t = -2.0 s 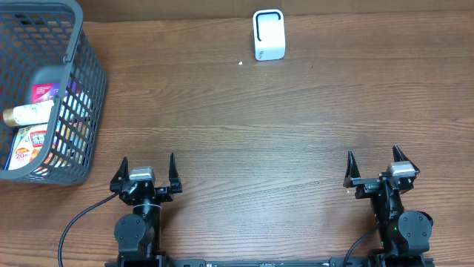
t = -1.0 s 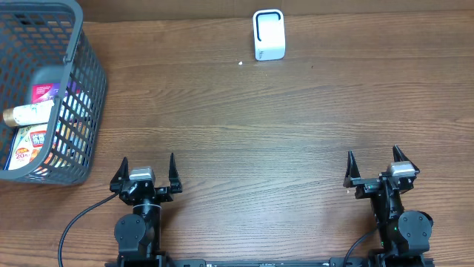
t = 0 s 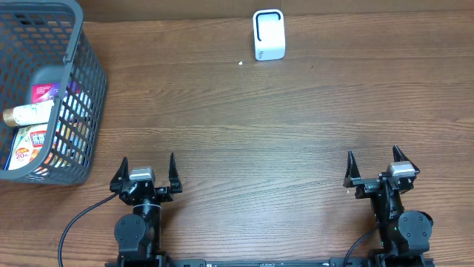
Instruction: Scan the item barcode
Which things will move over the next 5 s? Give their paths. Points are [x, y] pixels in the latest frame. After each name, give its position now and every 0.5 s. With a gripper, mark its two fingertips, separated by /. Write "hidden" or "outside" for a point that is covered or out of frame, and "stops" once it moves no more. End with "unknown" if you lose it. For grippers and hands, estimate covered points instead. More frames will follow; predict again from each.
robot's left gripper: [127, 159]/[167, 155] [127, 159]/[167, 155] [127, 159]/[167, 155] [127, 159]/[167, 155] [127, 159]/[167, 155] [142, 155]/[180, 155] [154, 147]/[197, 172] [138, 132]/[184, 146] [135, 104]/[178, 106] [68, 95]/[108, 70] outside/[16, 76]

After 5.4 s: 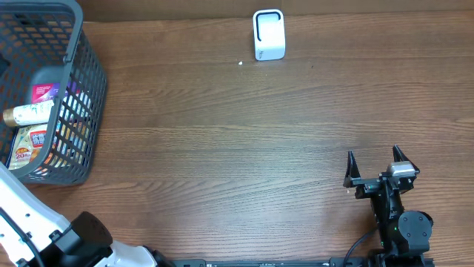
white tube with gold cap: [44, 112] [44, 112] [44, 112] [44, 112] [44, 112] [45, 112] [45, 114] [45, 115] [41, 113] [28, 89] [71, 37]
robot's left gripper: outside outside/[11, 84] [17, 119]/[40, 87] [25, 118]/[41, 83] [33, 122]/[45, 88] [44, 125]/[56, 93] [45, 127]/[54, 108] [45, 120]/[47, 116] [37, 113]/[37, 112] outside [61, 18]/[61, 18]

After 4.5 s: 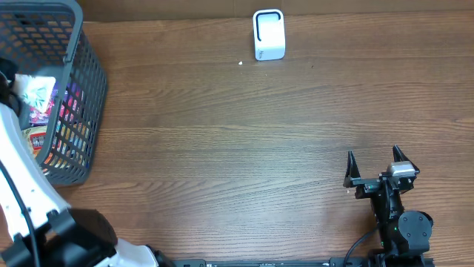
white tube with gold cap: [28, 89] [71, 37] [158, 83] [218, 121] [232, 131] stops
robot's left gripper: outside [61, 18]/[61, 18] [181, 69]/[182, 69] [216, 111]/[216, 110] [225, 126]/[236, 123] [208, 85]/[224, 80] [128, 53]/[161, 37] outside/[12, 60] outside/[12, 85] [14, 138]/[32, 102] [22, 136]/[42, 104]

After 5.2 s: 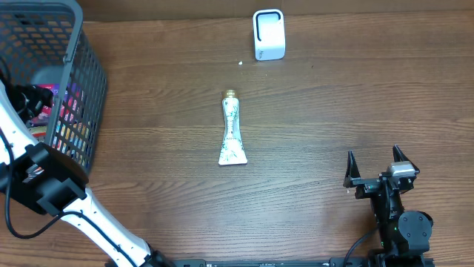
yellow packet with blue edges: [44, 144] [46, 143] [47, 142] [46, 139] [48, 133] [46, 138] [46, 138] [45, 138] [41, 134] [35, 114] [71, 75]
robot's left gripper: [31, 143]/[50, 111] [50, 148]/[64, 125] [60, 148]/[66, 137] [63, 146]/[63, 145] [31, 110]/[31, 110] [5, 105]/[24, 79] [41, 138]/[62, 111] [62, 153]/[78, 132] [71, 149]/[71, 149] [34, 113]/[34, 113] [45, 46]/[45, 46]

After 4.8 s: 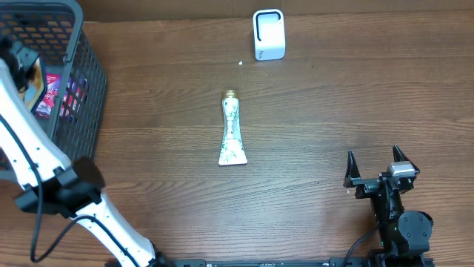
yellow packet with blue edges: [31, 88] [152, 50] [251, 101] [273, 114] stops
robot's left gripper: [26, 74]/[26, 74] [156, 34]/[156, 34] [265, 99]/[266, 99] [267, 118]/[282, 119] [253, 102]/[273, 101] [81, 58]/[122, 30] outside/[6, 48] [30, 113]/[45, 79] [49, 124]/[63, 97] stops

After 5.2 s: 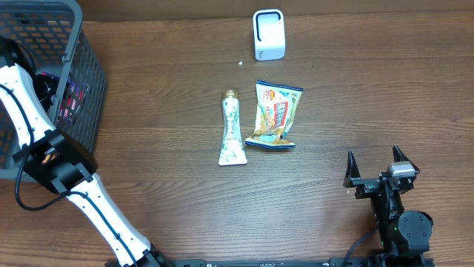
pink and purple pack: [58, 97] [58, 97] [59, 97] [59, 98] [59, 98] [59, 98] [59, 98] [60, 98] [57, 93] [44, 66] [27, 25]
robot's left gripper: [53, 123]/[67, 98] [62, 109]/[62, 108] [59, 108]/[59, 108] outside [14, 105]/[34, 70] [40, 120]/[55, 90] [54, 117]/[63, 98] [60, 117]/[68, 101] [63, 110]/[64, 109] [26, 72]/[26, 72] [34, 17]/[34, 16]

